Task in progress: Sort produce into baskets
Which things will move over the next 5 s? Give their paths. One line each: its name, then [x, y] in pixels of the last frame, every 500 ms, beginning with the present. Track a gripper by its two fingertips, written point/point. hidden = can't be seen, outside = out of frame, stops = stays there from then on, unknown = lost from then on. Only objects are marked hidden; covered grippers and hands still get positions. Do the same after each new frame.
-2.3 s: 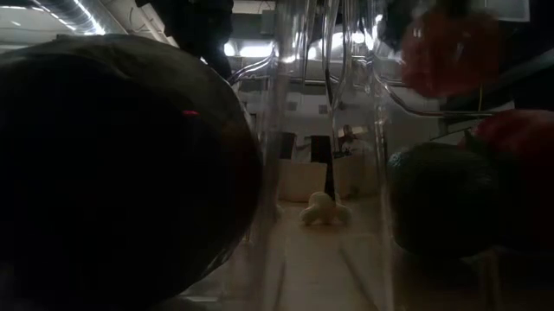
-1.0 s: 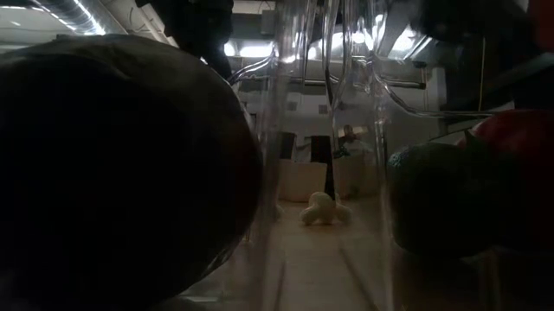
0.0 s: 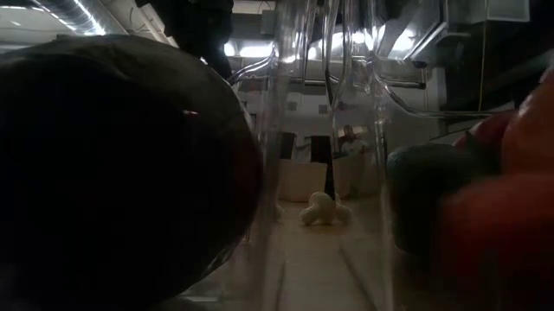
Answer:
orange-red round fruit: [538, 138] [535, 157] stops
red tomato: [504, 237] [444, 235] stops
left gripper: [186, 73]/[229, 79] [186, 73]/[229, 79] [186, 73]/[229, 79] [186, 73]/[229, 79] [186, 73]/[230, 81] [193, 78]/[238, 86] [208, 108]/[258, 112] [242, 164]/[329, 162] [255, 200]/[332, 200] [264, 202]/[329, 203] [273, 204]/[325, 206]
right gripper: outside [407, 43]/[454, 9] [437, 85]/[502, 78] [448, 97]/[509, 89] [446, 105]/[502, 99] [444, 105]/[498, 102] stops

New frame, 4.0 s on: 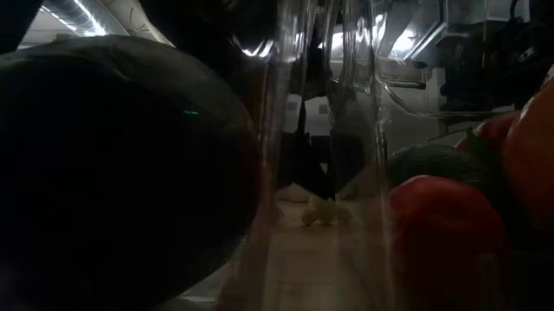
white mushroom: [321, 209] [319, 206] [316, 203] [313, 200] hidden hidden hidden hidden hidden hidden hidden
left gripper: [255, 200]/[332, 200] [264, 202]/[329, 203] [273, 204]/[325, 206] [281, 206]/[321, 208] [250, 177]/[283, 178] [218, 148]/[246, 148] [202, 136]/[228, 136] [192, 130]/[218, 130] [190, 130]/[216, 130] [186, 138]/[216, 138] [195, 143]/[242, 143]

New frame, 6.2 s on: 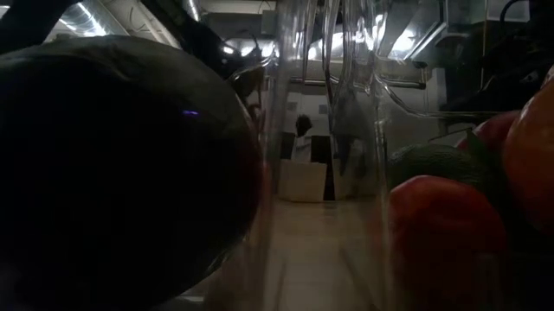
left gripper: [212, 164]/[260, 164] [216, 175]/[260, 175] [220, 184]/[263, 184] [226, 188]/[262, 188] [232, 191]/[258, 191] [238, 194]/[255, 194] [242, 168]/[260, 168] [229, 132]/[246, 132] [211, 125]/[229, 125] [208, 132]/[225, 132] [208, 141]/[225, 141]
right gripper: [441, 109]/[489, 107] [441, 109]/[489, 107] [441, 109]/[489, 107] [441, 109]/[489, 107] [441, 109]/[489, 107] [441, 109]/[489, 107] [441, 109]/[489, 107] [441, 107]/[489, 106] [437, 82]/[482, 90] [436, 80]/[480, 89] [435, 85]/[480, 93]

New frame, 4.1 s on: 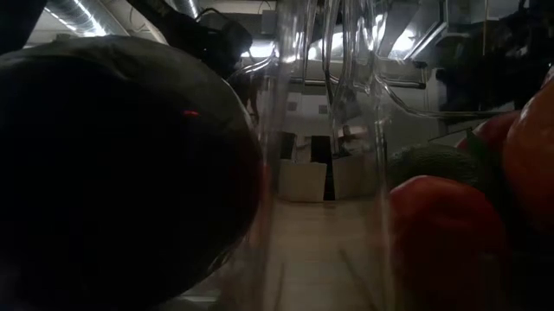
left gripper: [208, 125]/[225, 125] [208, 134]/[225, 134] [208, 143]/[225, 143] [200, 140]/[225, 140] [184, 131]/[215, 131] [155, 114]/[189, 114] [121, 105]/[156, 105] [78, 109]/[113, 109] [43, 112]/[78, 112] stops

